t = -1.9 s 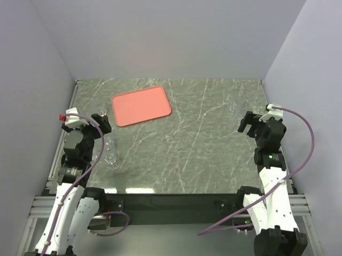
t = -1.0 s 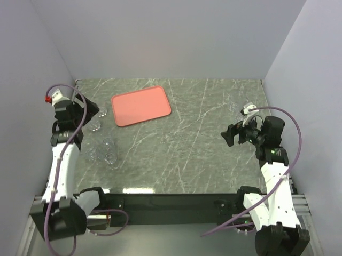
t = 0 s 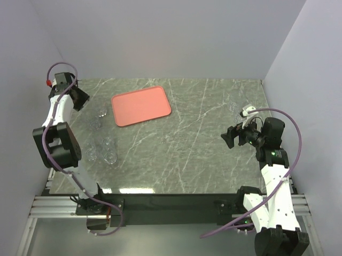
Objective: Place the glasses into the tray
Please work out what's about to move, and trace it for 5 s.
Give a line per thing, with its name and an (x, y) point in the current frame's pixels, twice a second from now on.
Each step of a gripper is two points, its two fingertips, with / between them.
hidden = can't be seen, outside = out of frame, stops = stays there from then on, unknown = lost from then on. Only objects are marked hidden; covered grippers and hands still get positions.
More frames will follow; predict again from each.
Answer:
small clear glass: (100, 109) (100, 109) (101, 109) (101, 105) (108, 101) (115, 99) (118, 100) stops
robot's left gripper: (83, 106)/(88, 100) (85, 106)/(89, 102) (89, 108)/(93, 105) (91, 103)/(91, 103) (99, 99)/(99, 99) (106, 94)/(106, 94) (109, 97)/(110, 96) (106, 96)/(113, 91) (98, 100)/(109, 93) (93, 113)/(103, 105) (95, 116)/(101, 112)

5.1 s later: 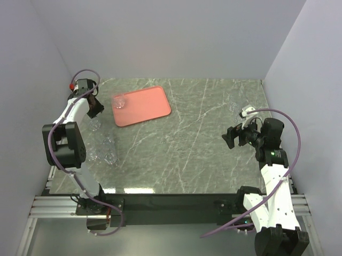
clear glass tumbler: (94, 122) (95, 123) (99, 121) (109, 114) (118, 110) (121, 111) stops
robot's left gripper: (96, 115)/(101, 112) (98, 113)/(98, 113) (101, 111)/(101, 111) (111, 105)/(111, 105) (120, 98)/(120, 98) (122, 103)/(126, 102) (116, 102)/(128, 98) (100, 116)/(117, 110) (92, 122)/(110, 115) stops
robot's right gripper: (223, 135)/(238, 126) (223, 135)/(238, 126) (223, 135)/(238, 126) (223, 135)/(238, 126) (223, 135)/(238, 126) (223, 135)/(238, 126) (224, 134)/(239, 126) (225, 132)/(240, 126) (241, 108)/(252, 110) (248, 112)/(254, 113) (249, 114)/(249, 114)

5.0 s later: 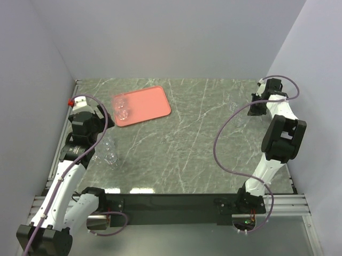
clear glass tumbler: (240, 118) (229, 120) (186, 99) (169, 97) (163, 102) stops
robot's left gripper: (91, 121)/(109, 115) (91, 122)/(109, 115) (91, 122)/(109, 116) (91, 122)/(109, 116) (90, 122)/(108, 116) (90, 122)/(108, 116) (90, 123)/(109, 116) (101, 125)/(117, 117) (106, 133)/(116, 125) (108, 133)/(114, 128) (109, 130)/(110, 130)
robot's right gripper: (249, 114)/(249, 114) (237, 113)/(237, 113) (192, 89)/(192, 89) (175, 91)/(175, 91) (168, 97)/(168, 97) (165, 99)/(170, 96) (170, 91)/(180, 84) (191, 122)/(199, 113) (201, 125)/(209, 118) stops

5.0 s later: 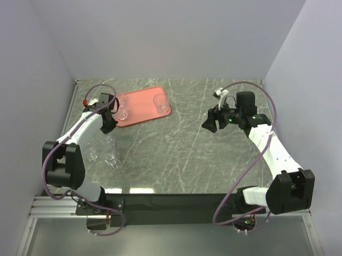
small clear glass: (108, 138) (103, 123) (111, 102) (127, 91) (134, 90) (134, 93) (134, 97) stops
robot's left gripper: (110, 131)/(110, 130) (102, 115)/(103, 114) (110, 94)/(111, 94) (129, 85)/(130, 85) (137, 84)/(137, 84) (138, 89)/(138, 89) (135, 89)/(141, 89) (131, 83)/(143, 82) (102, 94)/(120, 91) (91, 113)/(109, 108) (89, 112)/(107, 107)
robot's right gripper: (202, 125)/(210, 118) (203, 125)/(211, 117) (203, 124)/(212, 117) (203, 124)/(212, 117) (203, 125)/(211, 117) (203, 126)/(210, 119) (203, 126)/(210, 119) (209, 123)/(218, 117) (230, 105)/(240, 104) (240, 92)/(248, 93) (241, 97)/(248, 97)

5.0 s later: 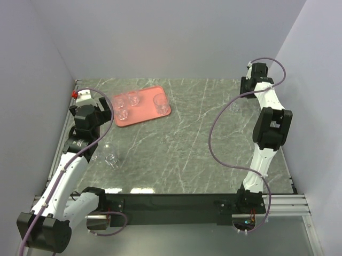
clear glass tumbler: (235, 104) (235, 104) (221, 111) (183, 115) (151, 113) (143, 105) (143, 107) stops
robot's left gripper: (89, 112)/(107, 107) (89, 112)/(107, 107) (88, 111)/(106, 106) (86, 111)/(104, 105) (81, 112)/(99, 105) (80, 111)/(99, 104) (80, 111)/(99, 104) (81, 111)/(99, 105) (85, 112)/(103, 106) (103, 127)/(115, 117) (109, 146)/(114, 137)
robot's right gripper: (241, 97)/(247, 97) (243, 98)/(243, 98) (228, 103)/(228, 103) (185, 108)/(185, 108) (154, 106)/(154, 106) (149, 99)/(149, 99) (149, 102)/(149, 101) (144, 101)/(151, 96) (151, 102)/(157, 93) (193, 130)/(199, 122) (197, 133)/(203, 125)

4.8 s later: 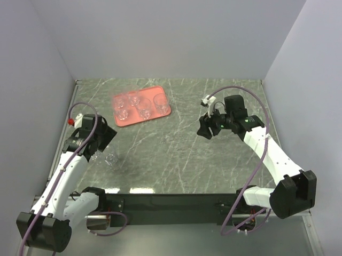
clear glass tumbler: (110, 155) (110, 155) (111, 154) (121, 140) (136, 121) (144, 108) (149, 100) (151, 97) stops
robot's left gripper: (108, 142)/(115, 133) (111, 152)/(116, 144) (115, 149)/(116, 147) (121, 133)/(121, 132) (136, 115)/(136, 115) (139, 108)/(140, 108) (143, 102)/(144, 101) (144, 98)/(145, 97) (143, 98)/(144, 97) (140, 99)/(146, 95) (128, 96)/(141, 89)

